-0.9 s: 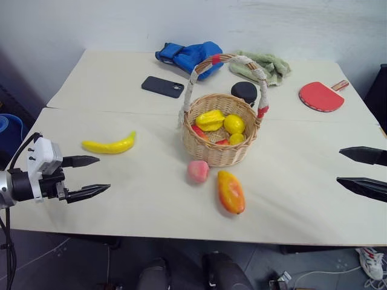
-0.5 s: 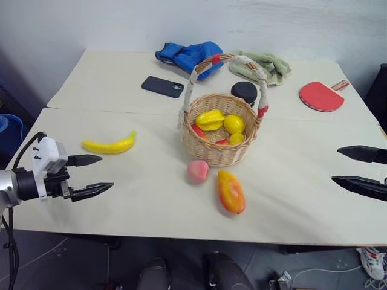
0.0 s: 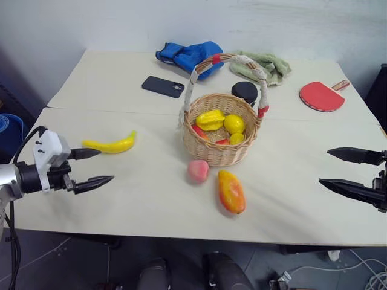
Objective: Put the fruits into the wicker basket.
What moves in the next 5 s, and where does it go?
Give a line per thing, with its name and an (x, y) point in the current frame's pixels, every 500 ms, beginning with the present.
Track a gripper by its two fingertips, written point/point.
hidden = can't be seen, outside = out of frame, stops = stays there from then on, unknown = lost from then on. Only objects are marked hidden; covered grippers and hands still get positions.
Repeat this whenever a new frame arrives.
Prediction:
yellow banana: (110, 146) (110, 146) (110, 146) (139, 143) (216, 107) (225, 129) stops
pink peach: (198, 171) (198, 171) (198, 171) (201, 170) (200, 170) (201, 170) (204, 171) (210, 170) (212, 169) (216, 153) (223, 134)
wicker basket: (222, 118) (222, 118) (222, 118) (226, 118) (223, 118) (226, 118) stops
left gripper: (102, 152)/(115, 176) (110, 141)/(118, 165) (113, 139)/(119, 156) (143, 142)/(145, 152) (215, 105)/(218, 119) (228, 106)/(232, 127) (207, 146)/(206, 170) (207, 160)/(205, 184) (211, 160)/(211, 176) (214, 140)/(213, 159) (221, 107)/(226, 134)
right gripper: (327, 152)/(319, 180) (288, 151)/(280, 186) (270, 150)/(259, 188) (276, 152)/(263, 188) (276, 152)/(260, 186) (275, 150)/(258, 184) (273, 151)/(257, 185) (273, 151)/(256, 185) (273, 148)/(256, 181) (273, 147)/(256, 180) (271, 150)/(253, 180)

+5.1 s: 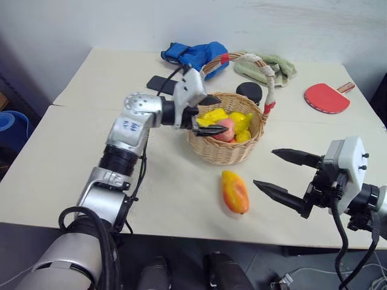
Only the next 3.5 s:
yellow banana: (224, 127) (223, 127) (220, 126) (220, 124) (220, 123) (215, 123) (237, 126) (319, 142)
pink peach: (224, 130) (223, 130) (220, 129) (220, 129) (220, 128) (214, 126) (235, 127) (311, 141)
orange-yellow mango: (235, 192) (234, 192) (233, 173) (213, 134) (206, 112) (201, 110) (224, 110) (304, 119)
wicker basket: (227, 117) (226, 117) (223, 117) (223, 115) (223, 115) (217, 113) (241, 114) (323, 130)
left gripper: (222, 101)/(229, 129) (181, 145)/(173, 177) (187, 142)/(180, 175) (192, 126)/(189, 160) (191, 118)/(191, 151) (198, 111)/(199, 145) (203, 108)/(204, 142) (218, 103)/(219, 138)
right gripper: (271, 151)/(253, 181) (246, 179)/(227, 198) (243, 175)/(223, 188) (235, 133)/(214, 147) (250, 100)/(229, 118) (272, 90)/(248, 98) (288, 95)/(277, 100) (378, 118)/(371, 132)

